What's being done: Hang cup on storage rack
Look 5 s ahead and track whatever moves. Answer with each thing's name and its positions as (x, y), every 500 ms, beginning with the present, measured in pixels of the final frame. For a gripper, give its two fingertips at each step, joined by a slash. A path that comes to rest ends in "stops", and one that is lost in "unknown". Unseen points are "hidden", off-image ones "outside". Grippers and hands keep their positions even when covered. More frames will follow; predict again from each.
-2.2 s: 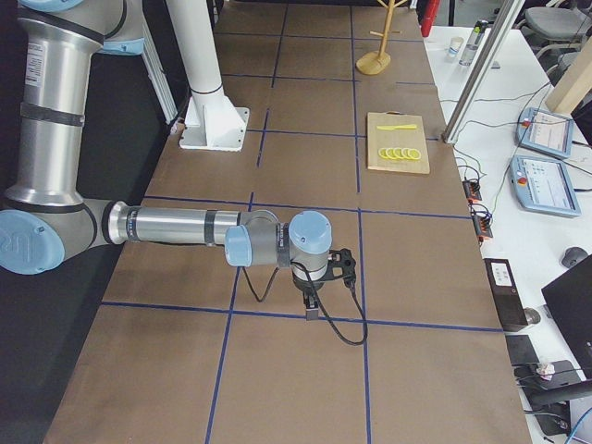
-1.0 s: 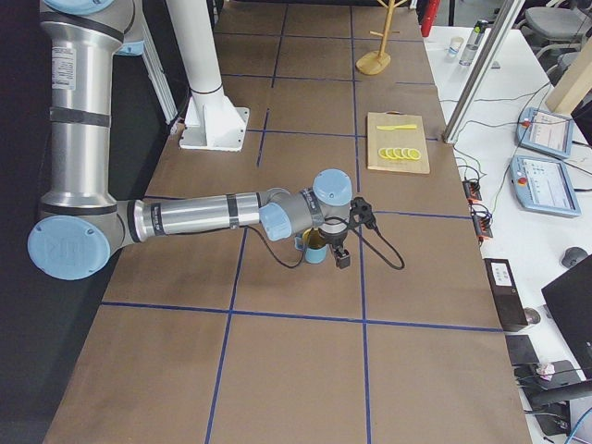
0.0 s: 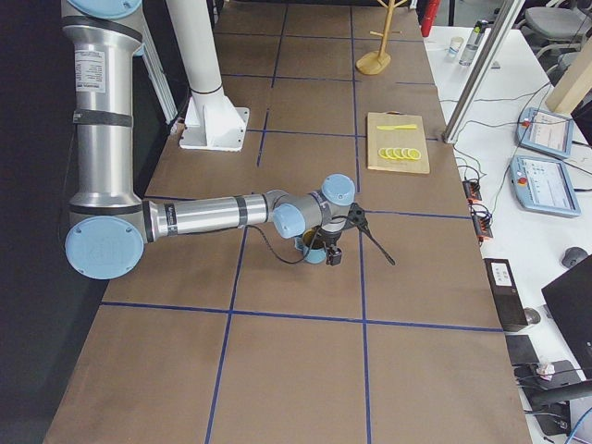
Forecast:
blue cup with yellow interior: (314, 246) (314, 245) (314, 244) (323, 221) (338, 178) (331, 148) (324, 122) (320, 124) (316, 126) stops
robot's right gripper: (318, 239)/(329, 262) (314, 245)/(323, 266) (318, 252)/(320, 256) (327, 237)/(327, 238) (340, 184)/(341, 185) (331, 141)/(331, 142) (319, 126)/(319, 126) (313, 129)/(312, 130) (312, 129)/(312, 130) (315, 122)/(312, 128) (330, 102)/(323, 118)

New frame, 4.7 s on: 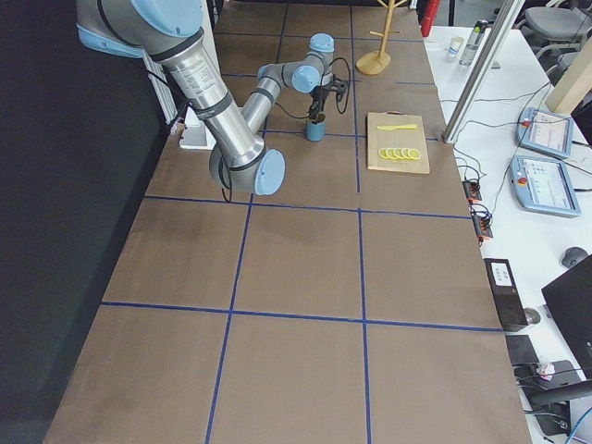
robot's left gripper: outside/(323, 0) outside outside outside outside outside/(339, 4) (346, 28)/(334, 33) (338, 62)/(324, 67) (321, 96)/(304, 100) (316, 113)/(299, 118) (317, 119)/(301, 125)
robot's right gripper: (320, 112)/(315, 123) (342, 106)/(338, 123) (365, 147)/(368, 167) (358, 204)/(366, 229) (316, 267)/(324, 299) (296, 284)/(298, 316) (298, 281)/(301, 313) stops

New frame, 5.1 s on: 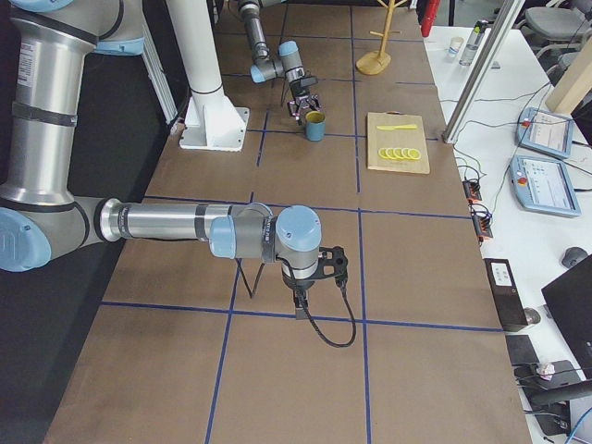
blue cup with yellow interior: (315, 126) (316, 125) (316, 125) (324, 118) (341, 103) (357, 89) (371, 62) (384, 36) (388, 24) (387, 20) (385, 17)
robot's left gripper: (318, 120)/(301, 125) (316, 124)/(305, 127) (312, 125)/(308, 127) (311, 122)/(308, 122) (321, 114)/(320, 114) (346, 91)/(348, 89) (371, 55)/(375, 52) (379, 32)/(383, 28) (382, 20)/(386, 16) (378, 18)/(382, 14) (377, 14)/(380, 10)

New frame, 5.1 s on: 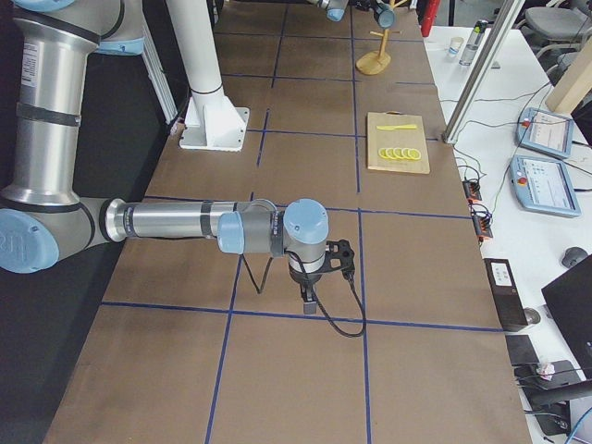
robot's left gripper: (377, 13)/(380, 9) (378, 12)/(382, 8) (378, 15)/(381, 11) (378, 17)/(381, 13) (376, 19)/(382, 13) (370, 22)/(384, 7) (368, 16)/(383, 0) (362, 17)/(373, 4) (357, 15)/(362, 7) (352, 17)/(352, 14) (357, 16)/(352, 18)

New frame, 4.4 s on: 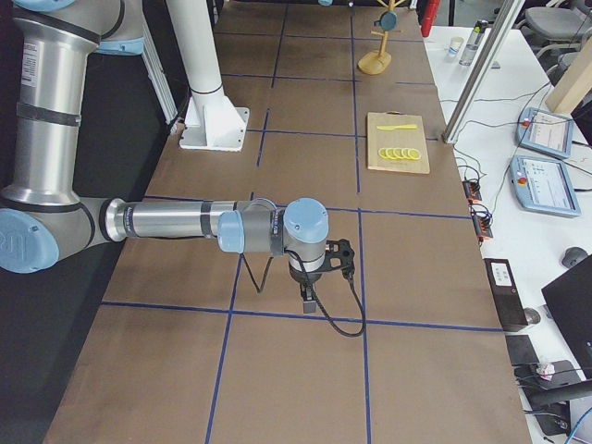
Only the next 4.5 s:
robot's left gripper: (352, 17)/(352, 13) (356, 17)/(352, 18) (361, 13)/(356, 20) (363, 4)/(358, 12) outside/(350, 1) outside outside stops

